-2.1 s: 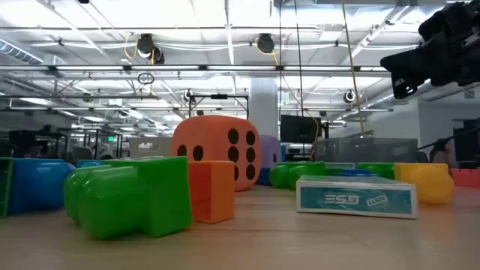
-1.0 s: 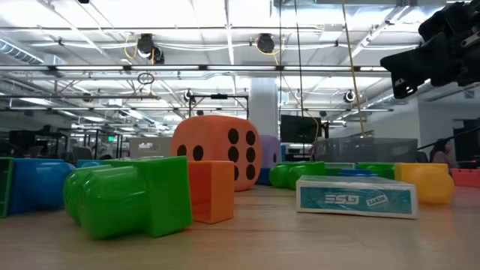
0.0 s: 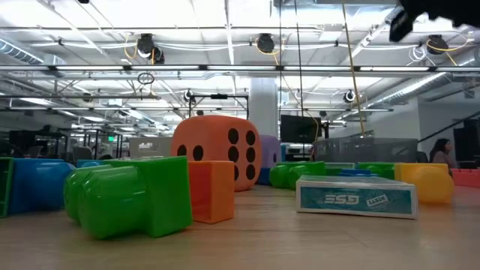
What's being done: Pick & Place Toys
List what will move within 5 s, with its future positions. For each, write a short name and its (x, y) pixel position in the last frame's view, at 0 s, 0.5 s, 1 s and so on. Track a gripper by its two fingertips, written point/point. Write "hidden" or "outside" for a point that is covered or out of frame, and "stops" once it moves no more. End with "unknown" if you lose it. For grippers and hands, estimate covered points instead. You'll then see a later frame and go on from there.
robot's left gripper: outside outside outside outside outside (170, 12)/(170, 10) (170, 17)/(171, 9) (168, 28)/(171, 3) (169, 43)/(172, 18) (196, 84)/(197, 70) (213, 111)/(214, 103)
robot's right gripper: outside outside outside (251, 2)/(252, 2) outside (251, 51)/(258, 65) (245, 91)/(253, 102) (254, 97)/(253, 102) (265, 101)/(263, 106) (286, 117)/(284, 120) (290, 142)/(288, 143)

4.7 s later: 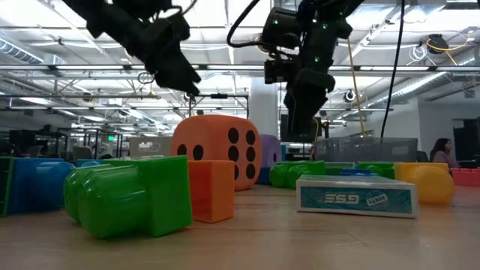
purple foam die: (259, 158) (259, 158) (255, 158) (253, 157) (249, 157) (247, 157) (245, 156) (243, 156) (245, 149) (248, 143) (251, 134)
robot's left gripper: (201, 99)/(202, 88) (214, 123)/(215, 117) (223, 140)/(224, 136) (224, 142)/(226, 138) (214, 152)/(215, 149) (215, 151)/(216, 148) (220, 146)/(222, 144) (219, 147)/(220, 145) (221, 145)/(222, 143) (233, 128)/(235, 125) (232, 129)/(233, 125)
robot's right gripper: (292, 131)/(290, 133) (283, 148)/(283, 148) (271, 148)/(274, 147) (266, 141)/(267, 145) (272, 133)/(269, 139) (274, 140)/(270, 140) (265, 145)/(262, 144) (261, 144)/(260, 144) (258, 140)/(257, 141) (262, 136)/(261, 138) (265, 117)/(264, 119)

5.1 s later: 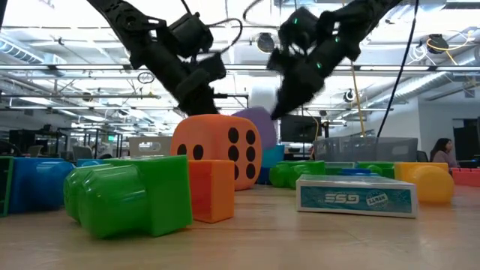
purple foam die: (252, 131) (247, 97) (250, 92) (252, 109) (255, 127) (258, 145) (256, 152) (258, 154) stops
robot's left gripper: (228, 134)/(230, 131) (236, 124)/(239, 120) (239, 115)/(243, 112) (239, 115)/(242, 110) (229, 131)/(230, 128) (242, 129)/(244, 125) (235, 136)/(236, 134) (225, 143)/(225, 140) (226, 142)/(222, 140) (235, 145)/(232, 143) (237, 144)/(234, 142)
robot's right gripper: (258, 102)/(257, 105) (246, 86)/(247, 88) (247, 89)/(248, 91) (247, 89)/(248, 92) (256, 109)/(257, 112) (278, 141)/(279, 143) (275, 137)/(276, 140) (280, 129)/(280, 132) (284, 133)/(285, 138) (285, 139)/(285, 143) (284, 141)/(284, 145)

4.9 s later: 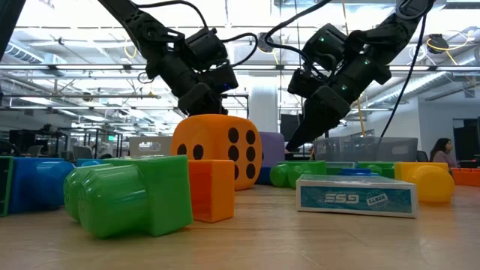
purple foam die: (261, 155) (261, 155) (260, 154) (260, 153) (262, 149) (263, 145) (263, 139) (263, 130) (263, 121) (259, 118) (256, 114)
robot's left gripper: (237, 144)/(234, 142) (239, 143)/(236, 141) (241, 141)/(239, 139) (240, 142)/(237, 140) (249, 129)/(248, 125) (249, 130)/(248, 127) (257, 117)/(256, 113) (259, 112)/(259, 108) (253, 106)/(255, 102) (249, 103)/(251, 99) (244, 100)/(247, 97)
robot's right gripper: (284, 139)/(284, 143) (277, 139)/(278, 143) (276, 136)/(275, 141) (273, 133)/(273, 138) (276, 136)/(276, 141) (277, 134)/(277, 139) (280, 131)/(279, 135) (279, 125)/(278, 129) (278, 115)/(278, 118) (276, 107)/(276, 111) (270, 100)/(272, 104)

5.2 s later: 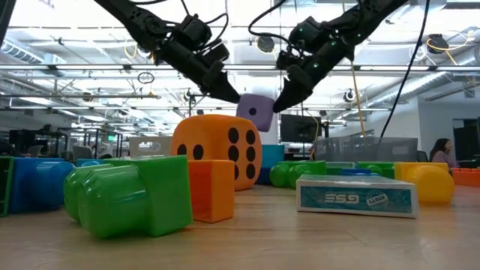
purple foam die: (255, 113) (254, 104) (253, 106) (252, 118) (251, 132) (251, 135) (251, 139) (252, 142) (253, 143) (254, 149) (255, 154)
robot's left gripper: (241, 103)/(244, 101) (241, 115)/(245, 113) (238, 119)/(242, 118) (236, 125)/(240, 123) (239, 121)/(242, 119) (239, 121)/(242, 120) (234, 131)/(236, 130) (235, 131)/(238, 130) (236, 130)/(239, 128) (231, 134)/(234, 133) (228, 138)/(230, 138)
robot's right gripper: (267, 98)/(269, 101) (249, 85)/(252, 89) (249, 97)/(252, 101) (253, 110)/(256, 114) (264, 128)/(267, 131) (264, 125)/(266, 128) (261, 119)/(263, 123) (265, 125)/(267, 128) (269, 129)/(271, 131) (272, 132)/(275, 134) (281, 131)/(283, 133)

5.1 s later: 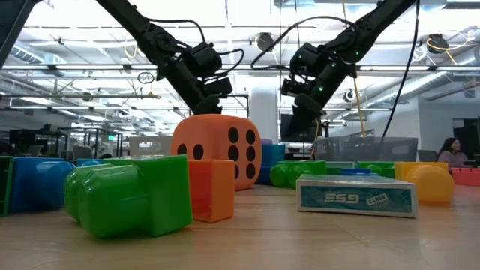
robot's left gripper: (230, 138)/(231, 139) (239, 145)/(241, 145) (247, 138)/(250, 136) (246, 135)/(249, 133) (238, 88)/(242, 84) (214, 13)/outside outside outside outside outside (234, 1)/outside
robot's right gripper: (286, 135)/(288, 136) (286, 143)/(286, 144) (281, 141)/(282, 143) (281, 140)/(282, 142) (278, 118)/(280, 121) (266, 61)/(270, 69) (270, 44)/(274, 53) stops

